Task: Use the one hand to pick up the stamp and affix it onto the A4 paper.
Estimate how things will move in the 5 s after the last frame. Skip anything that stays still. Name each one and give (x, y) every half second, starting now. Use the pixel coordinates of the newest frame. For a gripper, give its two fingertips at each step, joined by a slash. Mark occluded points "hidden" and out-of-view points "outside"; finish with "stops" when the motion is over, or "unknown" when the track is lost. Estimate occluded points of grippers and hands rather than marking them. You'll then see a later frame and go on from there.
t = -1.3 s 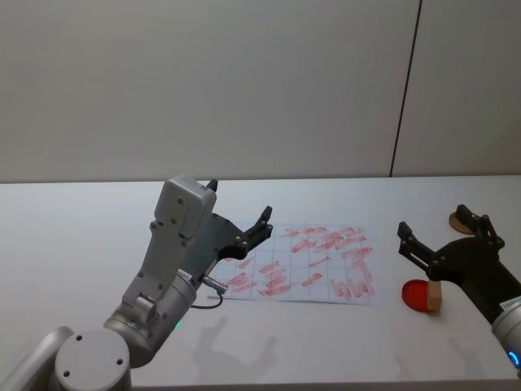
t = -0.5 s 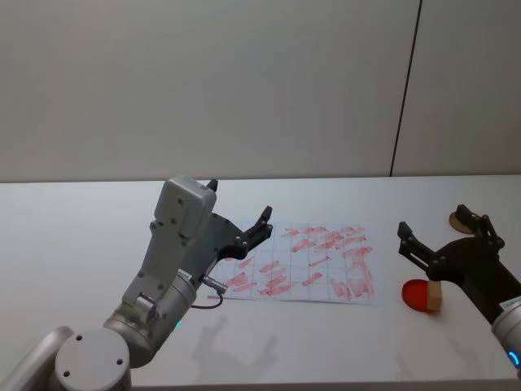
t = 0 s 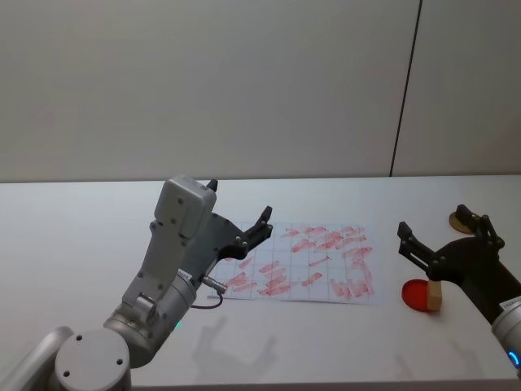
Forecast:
wooden stamp: (434, 295) hidden hidden hidden hidden hidden (434, 295) (433, 294) (433, 289) (425, 276) (416, 278)
robot's right gripper: (400, 229)/(454, 212) (402, 233)/(458, 219) (405, 248)/(461, 241) (407, 262)/(461, 259) (412, 272)/(465, 269) (408, 281)/(459, 279) (404, 288)/(452, 286) (415, 289)/(440, 288) (424, 288)/(435, 288) (417, 270)/(428, 270) (406, 272)/(417, 272)

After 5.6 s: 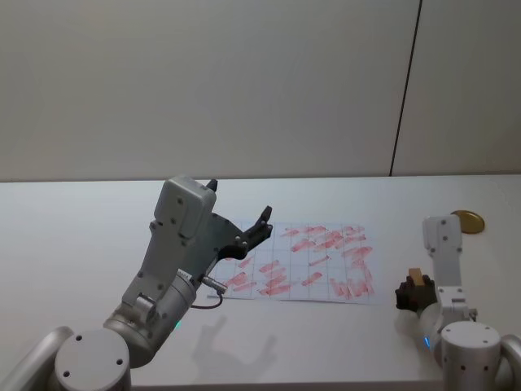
wooden stamp: (416, 285) (415, 287) (414, 289) (413, 282) (399, 247) (363, 230) (340, 252) (327, 266) (325, 270) (322, 275) (319, 277)
robot's right gripper: (407, 280)/(418, 279) (408, 286)/(419, 285) (407, 290)/(418, 290) (407, 286)/(418, 286) (392, 237)/(403, 237) (355, 226)/(366, 224) (327, 252)/(337, 250) (318, 262)/(328, 259) (316, 268)/(326, 266) (314, 274)/(323, 272) (313, 277)/(322, 276)

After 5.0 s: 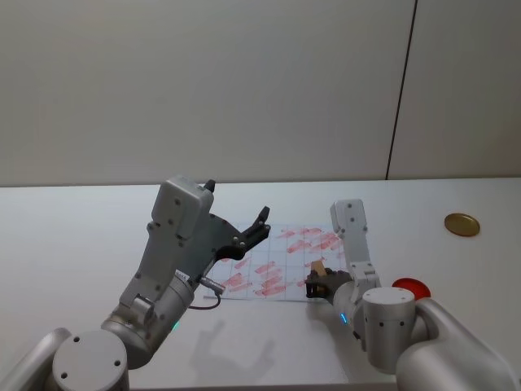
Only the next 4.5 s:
wooden stamp: (319, 277) (321, 271) (336, 220) (374, 209) (407, 231) (417, 258) (415, 273) (416, 282) stops
robot's right gripper: (313, 277)/(322, 276) (314, 268)/(324, 267) (323, 213)/(334, 212) (366, 203)/(378, 202) (400, 228)/(412, 228) (408, 256)/(420, 255) (406, 270)/(417, 269) (404, 278)/(420, 277) (392, 265)/(431, 261) (388, 229)/(438, 225)

